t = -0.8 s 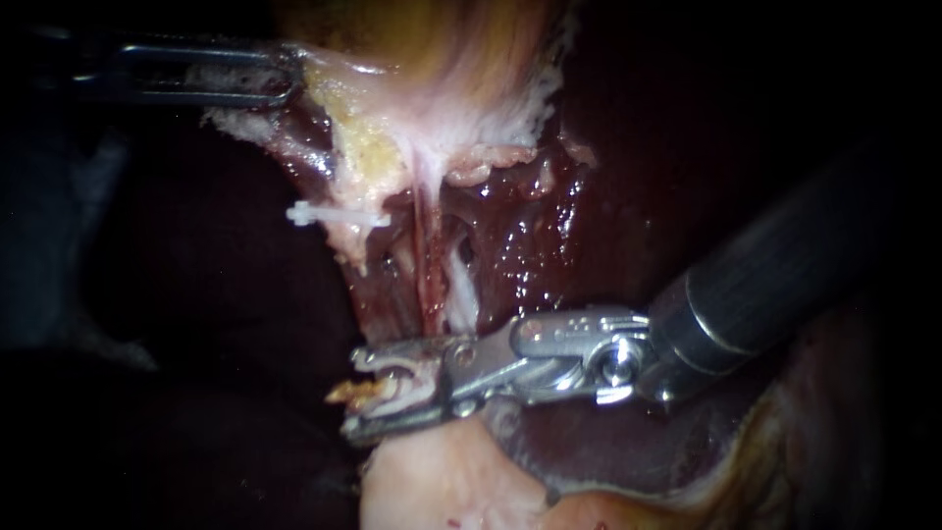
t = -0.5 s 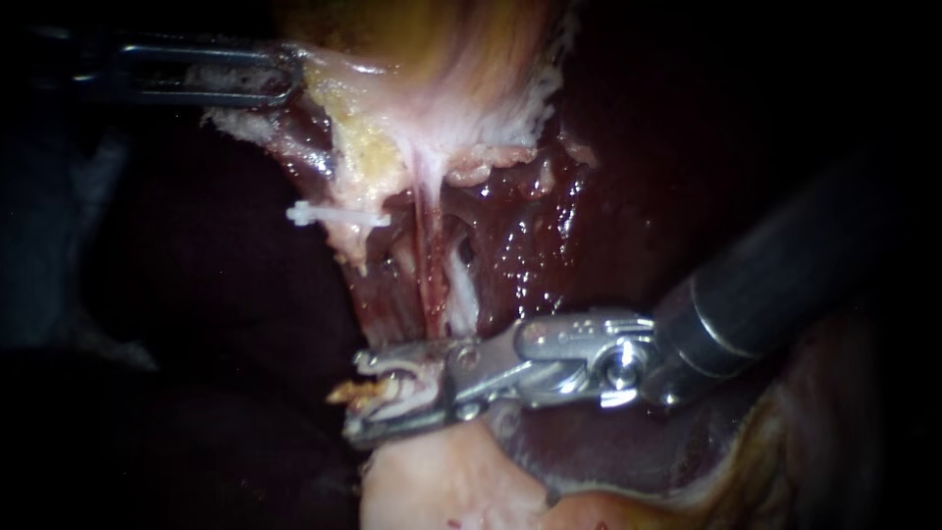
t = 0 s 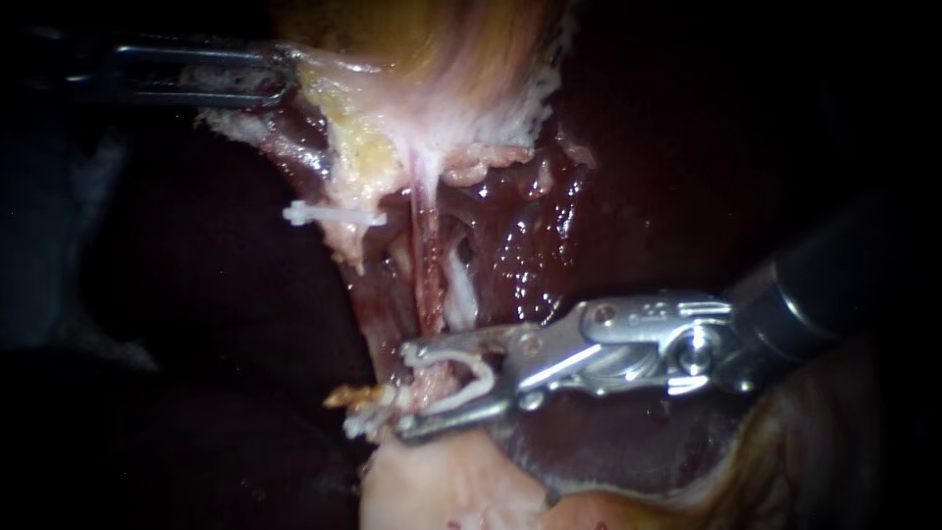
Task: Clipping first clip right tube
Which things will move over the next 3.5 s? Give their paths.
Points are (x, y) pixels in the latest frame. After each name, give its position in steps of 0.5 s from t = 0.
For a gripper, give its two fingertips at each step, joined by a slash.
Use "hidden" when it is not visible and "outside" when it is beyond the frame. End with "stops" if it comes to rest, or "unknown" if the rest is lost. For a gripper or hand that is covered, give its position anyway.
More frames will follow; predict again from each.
white surgical clip: (453, 386) (508, 365) (483, 359) (459, 354) (436, 364) (415, 397) (397, 423) (389, 415)
thin red tissue tube: (427, 281) (422, 280) (422, 279) (422, 277) (419, 281) (409, 293) (402, 302) (402, 302)
right gripper: (405, 352)/(399, 433) (455, 333)/(453, 414) (432, 329)/(428, 407) (408, 326)/(402, 400) (384, 337)/(379, 411) (358, 370)/(358, 448) (335, 398)/(340, 473) (327, 406)/(334, 444)

